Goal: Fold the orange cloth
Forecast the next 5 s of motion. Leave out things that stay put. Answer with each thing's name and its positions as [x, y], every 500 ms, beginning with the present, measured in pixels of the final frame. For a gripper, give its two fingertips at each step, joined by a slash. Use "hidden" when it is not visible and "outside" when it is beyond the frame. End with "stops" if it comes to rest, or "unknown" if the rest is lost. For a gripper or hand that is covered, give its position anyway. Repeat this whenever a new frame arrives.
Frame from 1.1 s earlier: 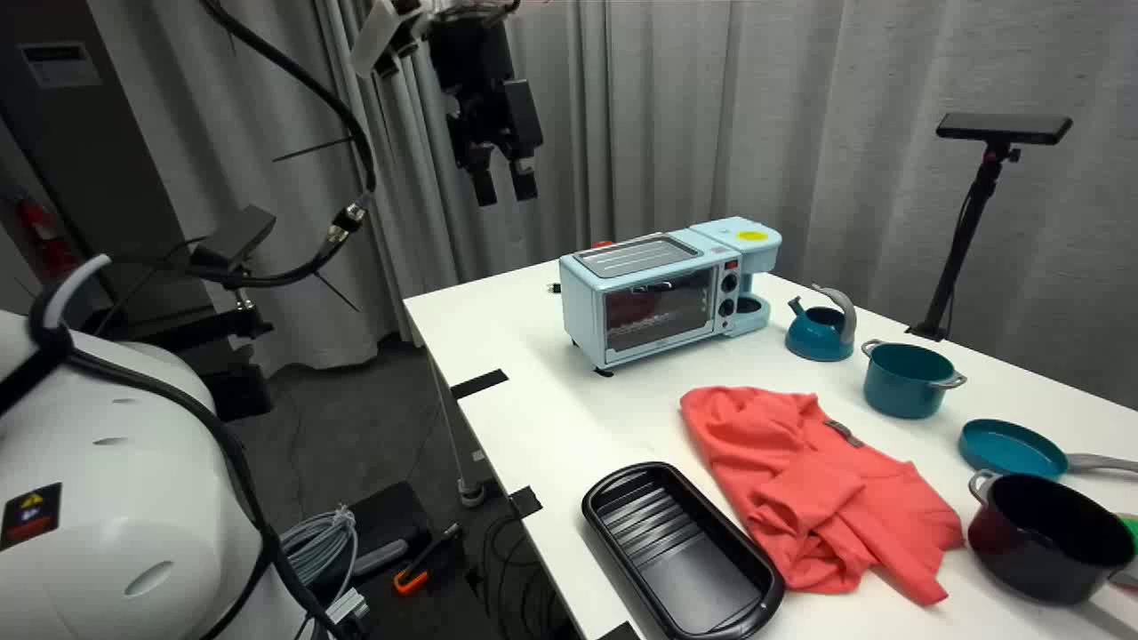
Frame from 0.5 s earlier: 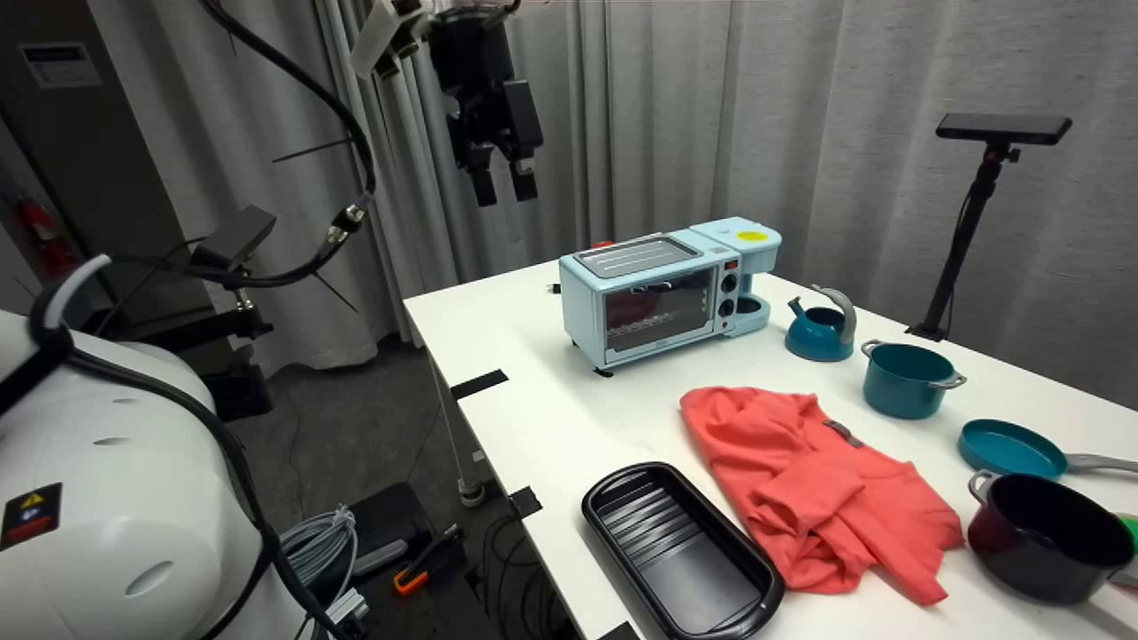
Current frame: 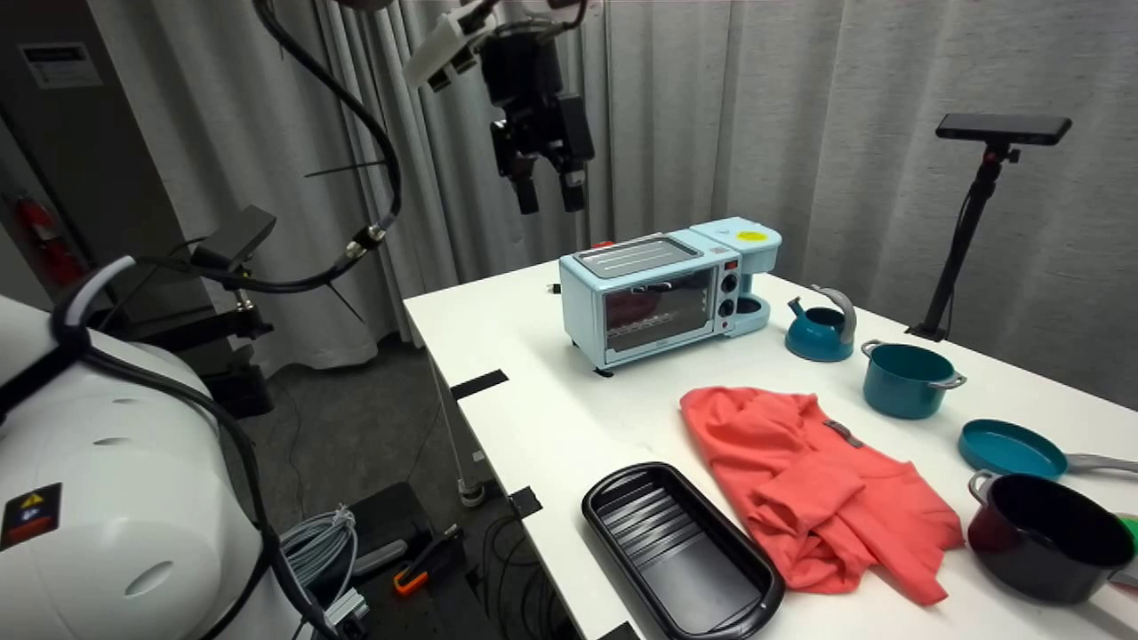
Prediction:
orange cloth: [818, 491] [818, 491] [818, 491] [818, 491] [818, 491] [818, 491] [818, 491] [818, 491] [818, 491] [816, 487] [801, 455]
gripper: [578, 208]/[536, 211] [693, 247]/[641, 238] [739, 257]/[687, 242] [735, 264]/[684, 249] [709, 324]/[668, 304] [712, 381]/[676, 357] [755, 401]/[719, 376] [764, 415]/[730, 390] [759, 416]/[735, 399] [752, 409]/[747, 405] [760, 376]/[758, 374]

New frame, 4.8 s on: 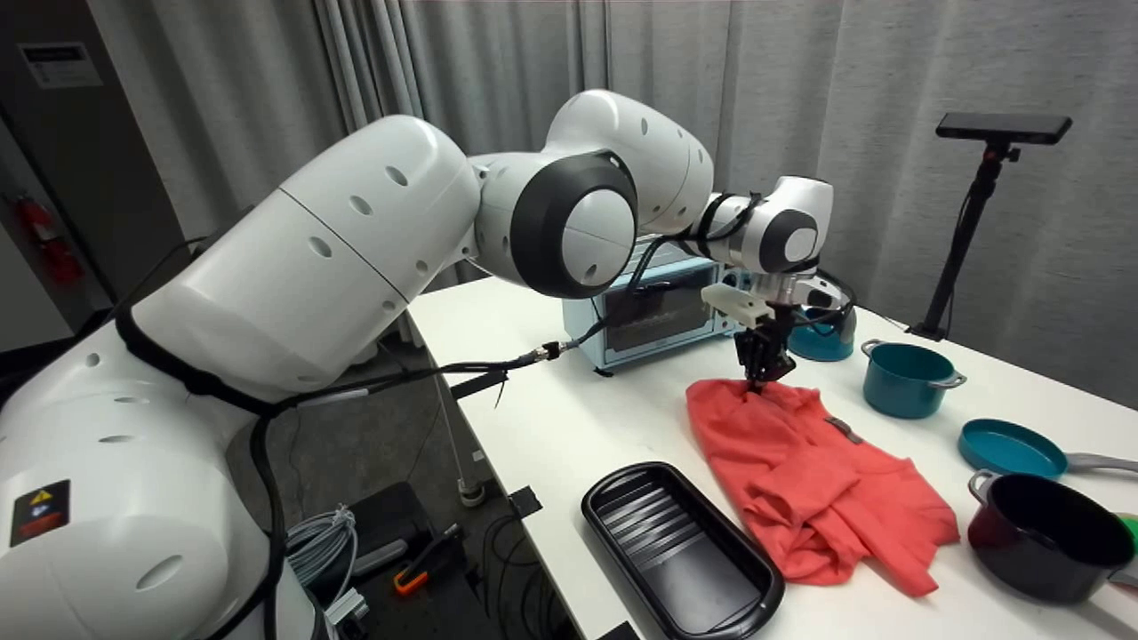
orange cloth: [814, 482] [781, 418] [765, 390] [774, 401] [791, 431] stops
gripper: [754, 397]/[752, 395] [745, 330]/[743, 328] [744, 305]/[742, 303] [797, 362]/[795, 359] [802, 432]/[800, 429] [776, 477]/[763, 459] [798, 469]/[769, 436] [823, 401]/[789, 373] [840, 351]/[804, 325] [840, 325]/[802, 300] [835, 318]/[797, 293]

